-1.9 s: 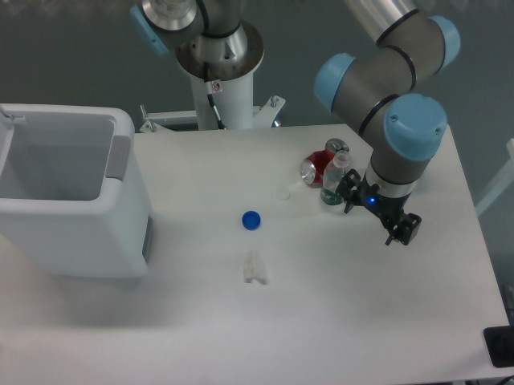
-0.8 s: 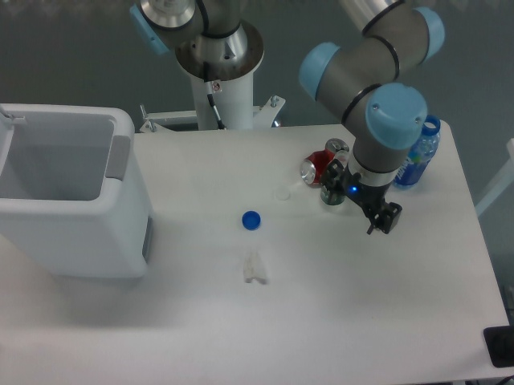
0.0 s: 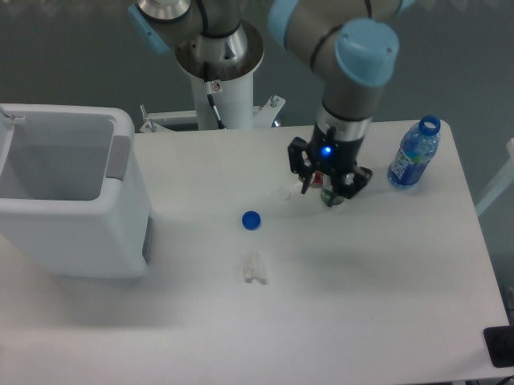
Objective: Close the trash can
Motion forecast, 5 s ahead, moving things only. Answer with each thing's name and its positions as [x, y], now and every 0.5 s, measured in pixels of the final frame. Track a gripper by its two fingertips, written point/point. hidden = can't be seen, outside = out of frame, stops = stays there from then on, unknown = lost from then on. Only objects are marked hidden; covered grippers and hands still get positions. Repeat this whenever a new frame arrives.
gripper: [324, 201]/[307, 193] [263, 176]/[263, 176] [209, 160]/[209, 160] [104, 136]/[104, 136] [19, 112]/[19, 112] outside outside outside outside outside outside

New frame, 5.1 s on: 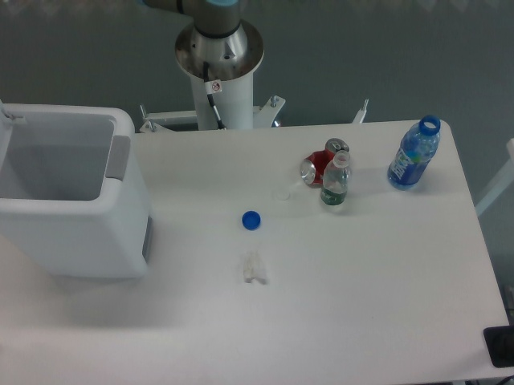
white trash can lid: hidden [2, 124] [3, 107] [9, 110] [21, 133] [31, 142] [37, 147] [42, 150] [44, 152] stops
gripper: outside outside outside [1, 98]/[1, 98] [32, 114]/[32, 114] [54, 126]/[54, 126] [69, 134]/[69, 134] [79, 140]/[79, 140] [81, 142]/[81, 142] [86, 148]/[86, 148] [88, 152]/[88, 152]

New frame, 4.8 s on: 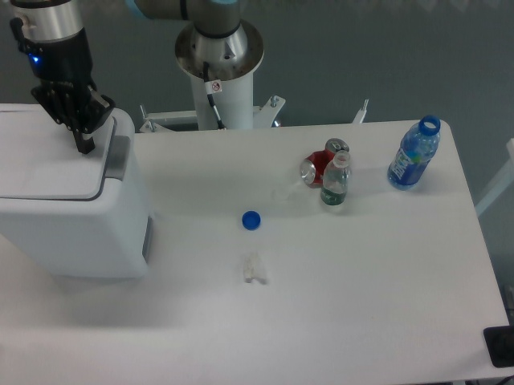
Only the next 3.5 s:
gripper: [87, 151]/[87, 151] [89, 156]/[89, 156] [89, 157]/[89, 157] [91, 159]/[91, 159] [95, 157]/[95, 157] [127, 158]/[116, 156] [239, 176]/[182, 173] [334, 228]/[281, 229]

